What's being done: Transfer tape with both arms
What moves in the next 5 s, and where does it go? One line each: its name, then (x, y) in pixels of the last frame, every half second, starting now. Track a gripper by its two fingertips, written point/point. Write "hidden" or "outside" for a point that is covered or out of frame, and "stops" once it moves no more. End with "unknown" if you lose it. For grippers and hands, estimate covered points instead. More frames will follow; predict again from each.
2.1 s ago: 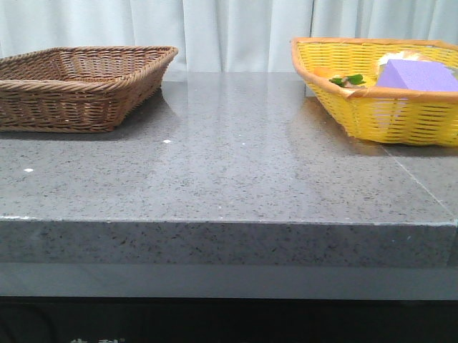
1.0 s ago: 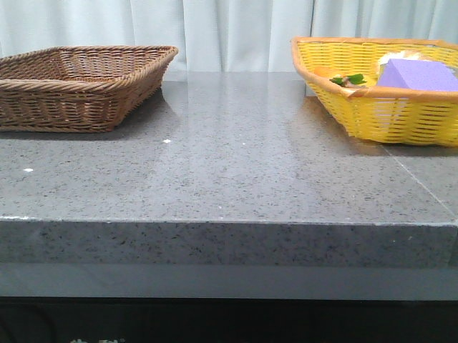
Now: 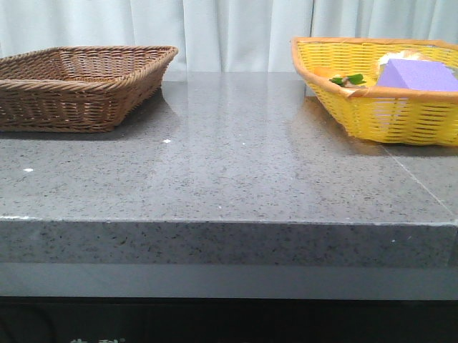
yellow tape roll: (425, 91) (425, 91) (425, 91) (425, 91) (425, 89) (423, 79) (422, 69) (378, 34) (249, 10) (217, 89) (220, 115)
robot's right gripper: outside outside outside outside (448, 30)/outside (435, 74)/outside (439, 81)/(455, 81) outside (267, 2)/(281, 2) (233, 81)/(246, 79) (223, 71)/(247, 67)

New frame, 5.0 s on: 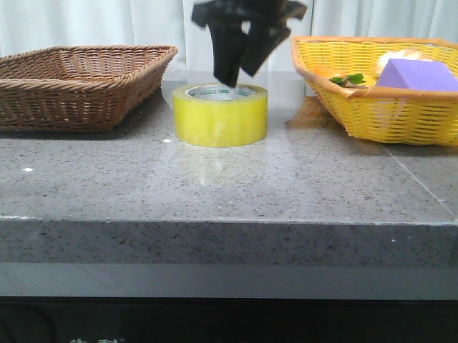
yellow tape roll: (220, 115) (220, 115) (220, 115) (220, 115) (220, 115) (220, 115) (220, 115) (211, 114) (214, 54) (160, 60) (104, 66)
robot's left gripper: outside outside outside outside outside (205, 49)/(230, 70) (232, 108)/(256, 126) (229, 122)/(238, 127) (235, 61)/(245, 63) (160, 19)/(171, 21) (101, 36)/(112, 38)
robot's right gripper: (224, 73)/(247, 70) outside outside outside stops

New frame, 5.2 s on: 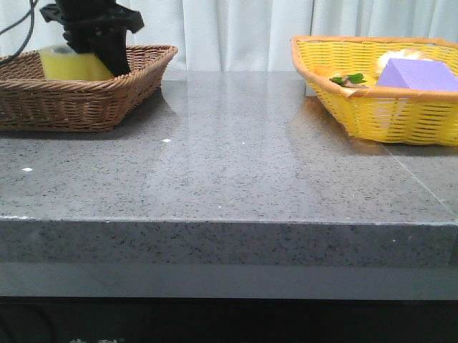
yellow tape roll: (81, 69) (86, 77) (89, 81) stops
robot's left gripper: (106, 69)/(117, 71) (94, 47)/(116, 50) outside outside outside stops

